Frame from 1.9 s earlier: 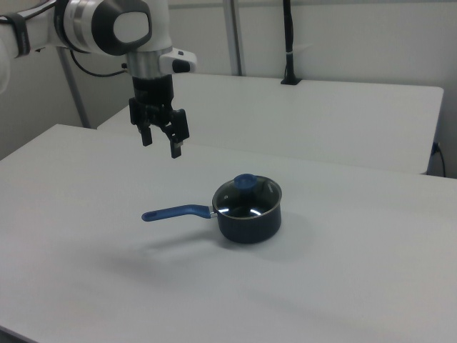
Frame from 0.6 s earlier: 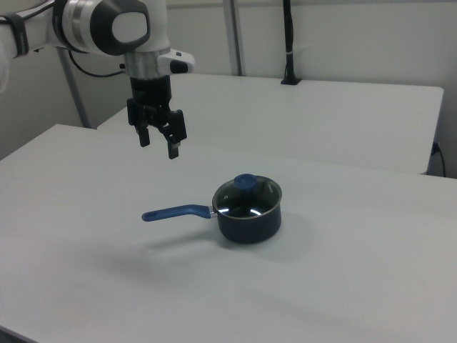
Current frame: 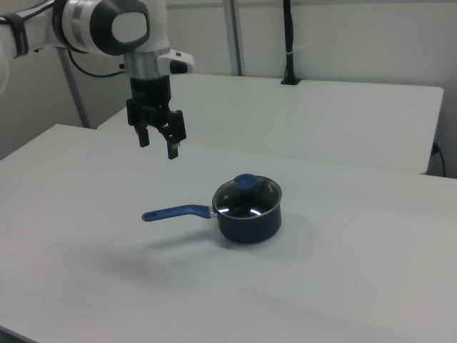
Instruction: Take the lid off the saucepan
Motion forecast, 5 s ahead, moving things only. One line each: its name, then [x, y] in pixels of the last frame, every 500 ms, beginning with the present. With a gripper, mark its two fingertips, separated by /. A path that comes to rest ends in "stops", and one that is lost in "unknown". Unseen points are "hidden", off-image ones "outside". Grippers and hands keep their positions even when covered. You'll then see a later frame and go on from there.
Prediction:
gripper: [173, 158]/[147, 147] [174, 158]/[148, 147] [191, 155]/[165, 146] [213, 162]/[186, 154] [228, 169]/[201, 161] [240, 169]/[213, 162] [259, 177]/[229, 173] [269, 182]/[237, 181] [264, 179]/[232, 178] [260, 179]/[228, 179] [258, 182]/[230, 182]

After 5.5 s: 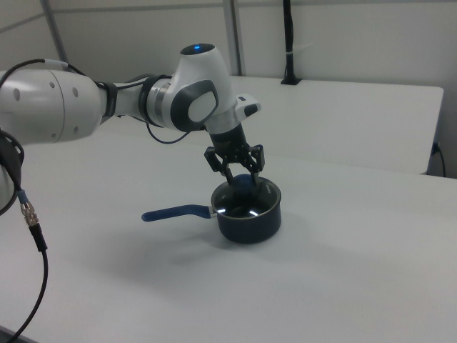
glass lid with blue knob: [246, 196] [245, 195] [244, 194] [239, 184] [208, 175] [165, 168] [124, 165] [116, 197] [108, 229] [107, 234] [107, 237]
gripper: [256, 183]/[233, 183] [255, 183]/[235, 183] [255, 182]/[234, 182] [251, 172]/[230, 172] [222, 152]/[202, 153] [180, 137]/[160, 139] [134, 149]/[113, 151] [119, 192]/[98, 196] [119, 213]/[97, 217] [117, 218]/[97, 222] [116, 222]/[96, 226]

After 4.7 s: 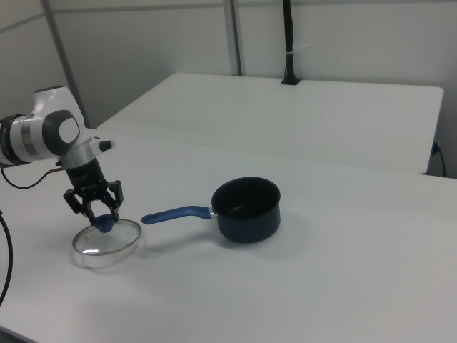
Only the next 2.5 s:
gripper: [117, 220]/[96, 224] [116, 224]/[96, 228] [120, 222]/[94, 227] [124, 197]/[94, 200] [156, 172]/[126, 171] [165, 170]/[136, 167]

